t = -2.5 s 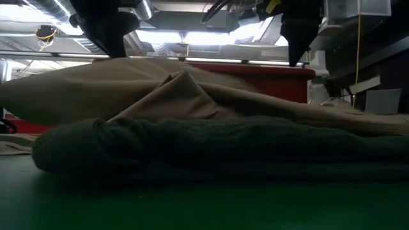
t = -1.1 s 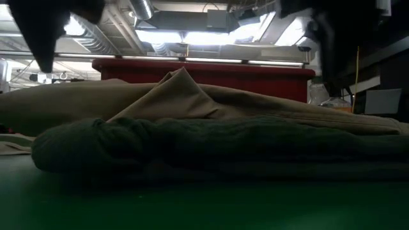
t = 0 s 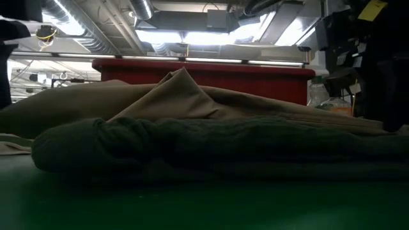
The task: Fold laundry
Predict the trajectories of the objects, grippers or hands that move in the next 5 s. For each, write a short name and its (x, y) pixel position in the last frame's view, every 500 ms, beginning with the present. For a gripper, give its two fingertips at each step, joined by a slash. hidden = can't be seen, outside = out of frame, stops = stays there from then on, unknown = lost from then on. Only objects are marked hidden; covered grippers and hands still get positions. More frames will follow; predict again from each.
tan trousers: (189, 109) (190, 109) (179, 118) (195, 116) stops
dark green folded garment: (217, 151) (217, 151) (217, 151) (229, 152) stops
left gripper: (0, 118)/(6, 112) (1, 125)/(18, 121) (0, 128)/(1, 127) outside (26, 61)/(35, 60) (107, 55)/(115, 53) (107, 79)/(117, 77) (82, 110)/(93, 109) (78, 123)/(99, 120) (92, 90)/(105, 86) (101, 78)/(108, 74)
right gripper: (389, 132)/(398, 129) (386, 132)/(395, 130) (386, 146)/(396, 144) outside outside outside outside outside outside outside outside

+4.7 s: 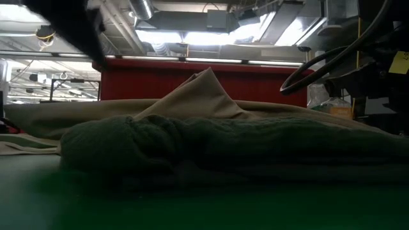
tan trousers: (196, 116) (196, 116) (196, 116) (196, 116) (202, 116) (201, 113) (199, 109) (188, 107) (181, 115) (190, 118) (192, 118)
dark green folded garment: (231, 152) (231, 152) (231, 152) (231, 152) (231, 152) (230, 152) (229, 152) (220, 152) (209, 152) (204, 152) (203, 152)
left gripper: (101, 69)/(107, 65) (102, 86)/(110, 81) (72, 108)/(85, 107) (42, 108)/(62, 108) (78, 115)/(90, 111) (89, 103)/(98, 99) (94, 87)/(101, 84) (67, 82)/(74, 79) (25, 99)/(33, 95) (3, 125)/(4, 121) (0, 122)/(1, 118)

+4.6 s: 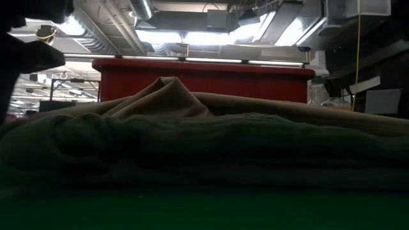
tan trousers: (192, 118) (192, 118) (192, 118) (192, 118) (192, 118) (192, 118) (203, 114) (199, 117) (187, 123) (181, 126) (189, 125)
dark green folded garment: (203, 152) (203, 152) (203, 152) (203, 152) (203, 152) (203, 152) (203, 152) (204, 152) (205, 152) (201, 152) (213, 153)
left gripper: (0, 128)/(0, 125) (0, 121)/(1, 118) (0, 120)/(1, 115) outside outside outside (34, 132)/(55, 118) (27, 135)/(50, 124) (20, 133)/(44, 122) (10, 132)/(30, 121) (6, 134)/(15, 128)

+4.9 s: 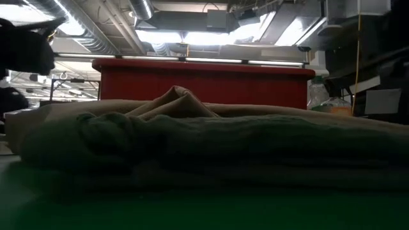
left gripper: (0, 137)/(10, 131) (29, 119)/(39, 114) (58, 101)/(68, 97) (74, 110)/(91, 103) (77, 130)/(99, 119) (89, 121)/(101, 115) (83, 72)/(91, 72) (87, 55)/(94, 55) (79, 66)/(92, 65) (29, 121)/(68, 114) (24, 153)/(60, 137)
right gripper: outside outside outside (366, 92)/(395, 87) (366, 92)/(395, 87) (366, 92)/(395, 87) (377, 99)/(403, 95) (393, 98)/(408, 96) stops

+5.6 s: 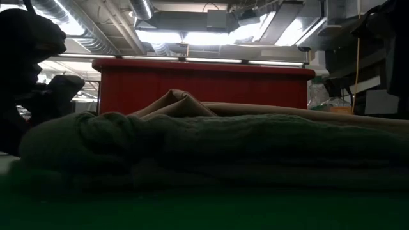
tan trousers: (201, 127) (198, 115) (189, 78) (190, 79) (190, 79) (189, 84) (187, 85) (183, 83) (182, 84) stops
dark green folded garment: (213, 153) (222, 153) (240, 155) stops
left gripper: (31, 160)/(58, 147) (51, 123)/(69, 117) (128, 23)/(137, 19) (135, 33)/(144, 27) (137, 34)/(146, 29) (135, 37)/(144, 31) (131, 36)/(141, 29) (122, 30)/(134, 21) (103, 55)/(118, 45) (82, 88)/(100, 77) (61, 121)/(82, 110)
right gripper: (392, 95)/(408, 94) (395, 95)/(408, 94) outside outside outside (149, 25)/(171, 33) (145, 34)/(161, 43) (145, 33)/(156, 39) (144, 35)/(154, 40) (144, 38)/(154, 42) (144, 41)/(153, 45)

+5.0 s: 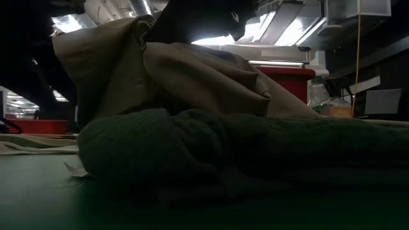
tan trousers: (180, 86) (180, 86) (180, 86) (181, 86) (181, 85) (182, 83) (187, 79) (204, 71) (248, 68) (291, 82) (326, 93)
left gripper: (61, 121)/(82, 110) (63, 127)/(84, 114) (73, 133)/(91, 119) (82, 135)/(98, 121) (87, 137)/(102, 123) (89, 135)/(103, 126) (97, 122)/(109, 115) (130, 77)/(139, 71) (208, 23)/(218, 18) (243, 58)/(252, 51) (272, 86)/(280, 77)
right gripper: (144, 41)/(153, 45) (144, 40)/(153, 44) (144, 40)/(153, 44) (144, 40)/(153, 44) (143, 39)/(152, 43) (140, 35)/(149, 39) (141, 31)/(150, 36) (150, 20)/(158, 24) outside outside (390, 67)/(399, 69)

